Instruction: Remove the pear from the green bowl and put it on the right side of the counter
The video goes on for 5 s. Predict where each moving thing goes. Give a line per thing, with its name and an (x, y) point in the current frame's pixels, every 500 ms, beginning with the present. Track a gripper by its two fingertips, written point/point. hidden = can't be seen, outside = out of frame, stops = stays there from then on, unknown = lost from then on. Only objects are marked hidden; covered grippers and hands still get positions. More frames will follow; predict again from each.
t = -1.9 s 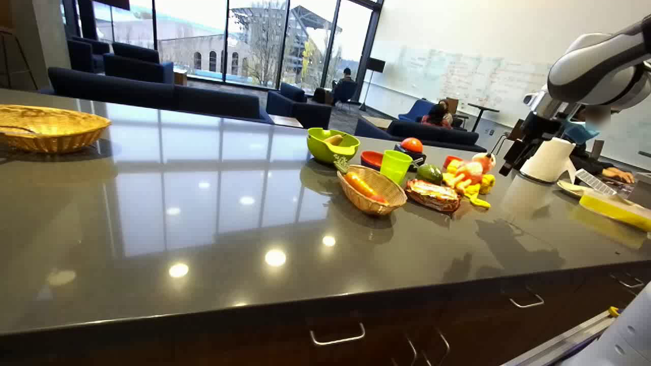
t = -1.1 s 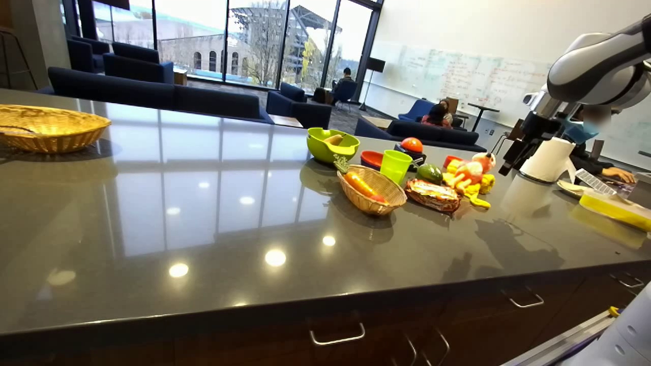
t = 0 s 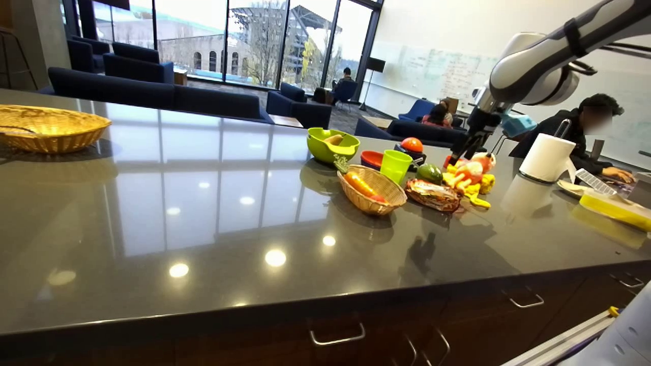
gripper: (465, 160)/(451, 166) (439, 149)/(425, 155) (413, 135)/(400, 139) (393, 129)/(380, 133) (373, 126)/(361, 128) (361, 125)/(349, 126) (354, 130)/(343, 128) (352, 136)/(341, 133) (350, 136)/(340, 132) (348, 139)/(338, 136) (342, 141)/(337, 139)

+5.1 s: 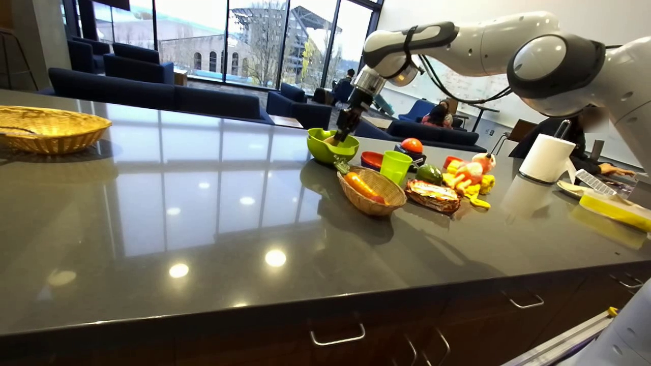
brown pear: (330, 143) (328, 143) (332, 142) (334, 143) (334, 143) (334, 143) (334, 143) (334, 143) (333, 143) (336, 139) (344, 130)
gripper: (341, 141)/(337, 139) (340, 139)/(337, 138) (342, 130)/(339, 129) (348, 116)/(345, 115) (351, 116)/(345, 114) (345, 120)/(335, 117) (344, 127)/(334, 124) (340, 131)/(336, 130) (339, 131)/(338, 131) (341, 127)/(340, 127) (350, 113)/(350, 113)

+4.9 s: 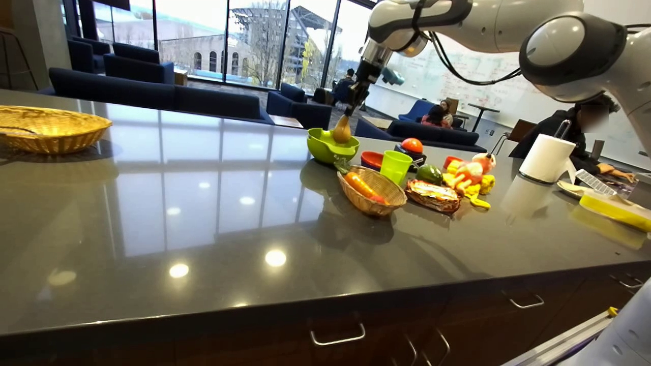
brown pear: (342, 131) (355, 120) (368, 117) (380, 121) (395, 123) (409, 122) (421, 123) (429, 128) (434, 135) (440, 144) (443, 153)
gripper: (349, 115)/(348, 115) (363, 102)/(362, 102) (376, 100)/(375, 100) (388, 105)/(387, 105) (403, 106)/(402, 106) (417, 105)/(416, 105) (429, 106)/(427, 106) (436, 111)/(435, 111) (441, 119)/(440, 119) (448, 129)/(446, 128) (452, 138)/(450, 138)

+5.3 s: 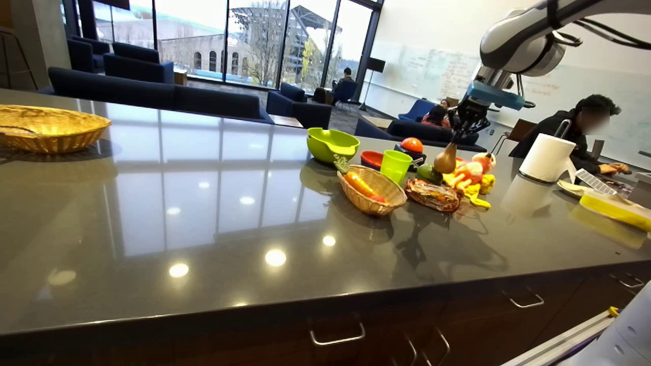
brown pear: (446, 160) (457, 170) (470, 174) (486, 175) (500, 182) (510, 187) (506, 187) (504, 190) (496, 190) stops
gripper: (455, 144)/(453, 143) (465, 153)/(464, 152) (479, 157)/(477, 156) (496, 157)/(494, 157) (512, 166)/(509, 165) (520, 170)/(517, 169) (515, 172)/(513, 171) (513, 175)/(511, 174) (506, 176)/(503, 174) (513, 178)/(496, 171) (512, 172)/(486, 161)

